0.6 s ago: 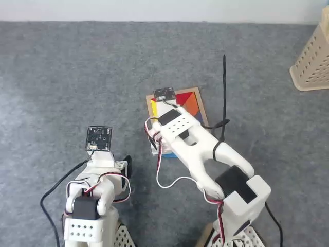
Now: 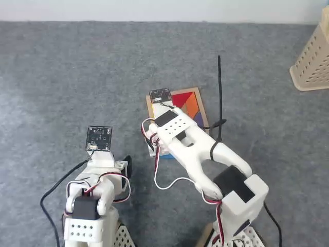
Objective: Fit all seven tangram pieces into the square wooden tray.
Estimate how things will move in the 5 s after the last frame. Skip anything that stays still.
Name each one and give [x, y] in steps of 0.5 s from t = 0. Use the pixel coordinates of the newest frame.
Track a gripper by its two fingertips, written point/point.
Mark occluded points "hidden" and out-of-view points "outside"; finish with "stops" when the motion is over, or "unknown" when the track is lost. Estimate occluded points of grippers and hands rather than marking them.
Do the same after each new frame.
blue triangle tangram piece: [169, 153] [170, 154] [172, 155] [173, 156] [173, 156] [181, 153] hidden hidden hidden hidden [184, 120]
right gripper: [164, 152]/[176, 150] [165, 154]/[177, 150] [166, 155]/[178, 151] [165, 156]/[178, 151] [163, 155]/[177, 151] [174, 155]/[185, 150] [179, 149]/[190, 145] [189, 140]/[198, 137] [191, 127]/[200, 128] [189, 122]/[198, 125] [188, 119]/[197, 119]

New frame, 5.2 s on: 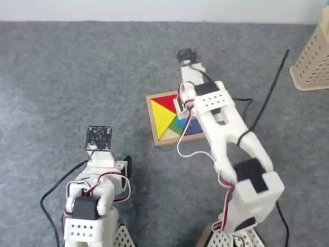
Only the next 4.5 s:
blue triangle tangram piece: [184, 120] [182, 119] [177, 122] [173, 125] [170, 130] [169, 132] [169, 134] stops
right gripper: [187, 118]/[196, 116] [187, 120]/[195, 117] [182, 122]/[190, 118] [176, 123]/[185, 120] [176, 126]/[184, 123] [176, 129]/[184, 126] [176, 131]/[184, 128] [176, 133]/[184, 130] [187, 132]/[194, 129] [214, 146]/[220, 144]

